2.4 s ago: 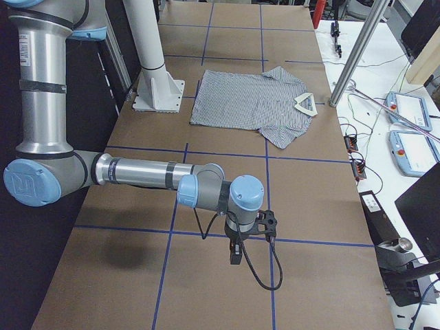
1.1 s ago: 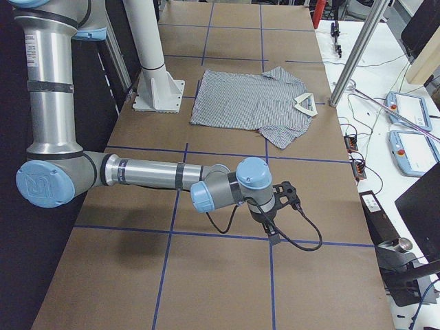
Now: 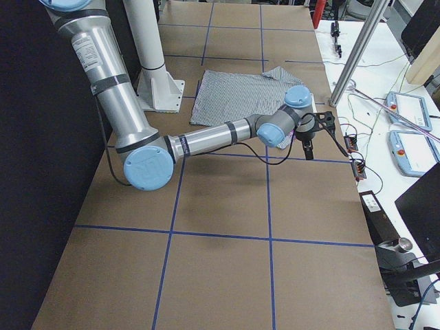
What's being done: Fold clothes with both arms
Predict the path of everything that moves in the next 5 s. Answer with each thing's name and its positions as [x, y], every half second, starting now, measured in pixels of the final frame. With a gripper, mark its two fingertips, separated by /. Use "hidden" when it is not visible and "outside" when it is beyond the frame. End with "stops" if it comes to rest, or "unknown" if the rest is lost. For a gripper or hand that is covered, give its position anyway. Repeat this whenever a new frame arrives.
robot's right gripper: [307, 141]/[310, 158] [299, 133]/[300, 144] [288, 136]/[288, 147] [285, 141]/[285, 150] [283, 142]/[283, 151] [282, 145]/[282, 153] [282, 147]/[282, 149] [284, 139]/[284, 140] [283, 114]/[283, 114] [286, 105]/[286, 105] [284, 103]/[284, 105]

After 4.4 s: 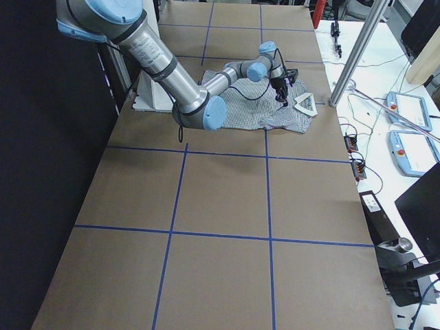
robot's left gripper: outside/[267, 1] outside/[267, 1] outside/[267, 2] [277, 8]/[273, 13] [281, 31]/[279, 36] [281, 54]/[281, 58] [280, 62]/[281, 66] [280, 65]/[280, 69] stops
robot's right gripper: [286, 106]/[286, 106] [284, 104]/[284, 104] [287, 98]/[285, 105] [297, 106]/[298, 119] [296, 134]/[302, 151] [292, 145]/[297, 164] stops

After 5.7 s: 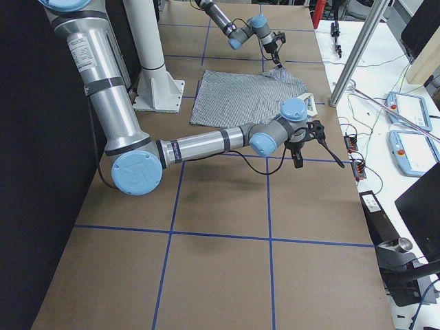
robot's left gripper: [280, 69]/[280, 69] [280, 74]/[280, 74] [278, 87]/[278, 87] [275, 83]/[275, 88] [265, 68]/[263, 75] [247, 62]/[245, 67] [222, 67]/[221, 72] [212, 70]/[211, 73] [209, 70]/[209, 74] stops
robot's right gripper: [292, 147]/[297, 166] [292, 147]/[297, 166] [292, 147]/[298, 165] [294, 145]/[299, 163] [283, 125]/[284, 142] [234, 111]/[232, 127] [209, 106]/[205, 118] [207, 102]/[202, 113] [207, 103]/[202, 114] [207, 104]/[202, 115] [206, 107]/[202, 117]

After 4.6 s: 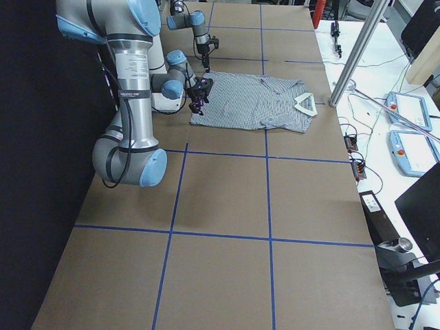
striped polo shirt: [251, 102] [251, 102] [251, 102] [251, 102] [252, 102] [252, 101] [251, 100] [246, 96] [243, 95] [255, 100] [258, 101]
robot's left gripper: [209, 72]/[208, 74] [208, 72]/[208, 73] [209, 72]/[209, 72] [212, 72]/[212, 72] [212, 72]/[212, 72] [213, 72]/[213, 72] [212, 69]/[212, 69] [202, 46]/[202, 47] [216, 39]/[216, 39] [250, 44]/[250, 44] [269, 54]/[269, 54]
robot's right gripper: [207, 104]/[202, 115] [206, 108]/[202, 118] [203, 114]/[199, 122] [200, 115]/[197, 122] [198, 119]/[195, 125] [197, 121]/[196, 123] [196, 117]/[196, 117] [192, 98]/[192, 98] [203, 89]/[203, 89] [248, 101]/[248, 101] [271, 112]/[271, 112]

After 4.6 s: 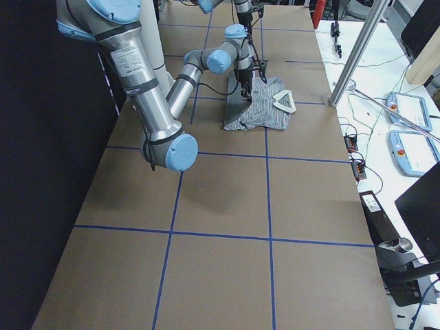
robot's left gripper: [253, 45]/[253, 45] [271, 55]/[271, 55] [278, 66]/[278, 66] [278, 72]/[278, 72] [273, 65]/[272, 68] [255, 53]/[251, 60] [240, 65]/[239, 69] [238, 70]/[237, 74] [240, 73]/[239, 77] stops
robot's right gripper: [252, 102]/[252, 103] [272, 114]/[272, 114] [282, 123]/[282, 123] [283, 129]/[283, 129] [285, 123]/[285, 131] [284, 119]/[286, 132] stops

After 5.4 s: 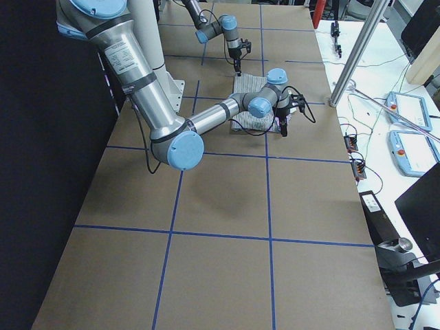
striped polo shirt: [260, 103] [260, 103] [260, 103] [263, 93] [269, 87] [273, 85] stops
robot's left gripper: [240, 75]/[239, 77] [238, 77]/[238, 77] [241, 74]/[241, 74] [264, 61]/[264, 61] [288, 59]/[288, 59] [294, 56]/[293, 60] [296, 49]/[293, 60] stops
robot's right gripper: [283, 122]/[285, 136] [283, 122]/[285, 136] [283, 122]/[285, 136] [283, 122]/[285, 136] [283, 122]/[285, 136] [283, 121]/[284, 134] [290, 103]/[286, 114] [289, 97]/[284, 106] [285, 100]/[281, 109] [282, 102]/[278, 110] [282, 103]/[281, 105]

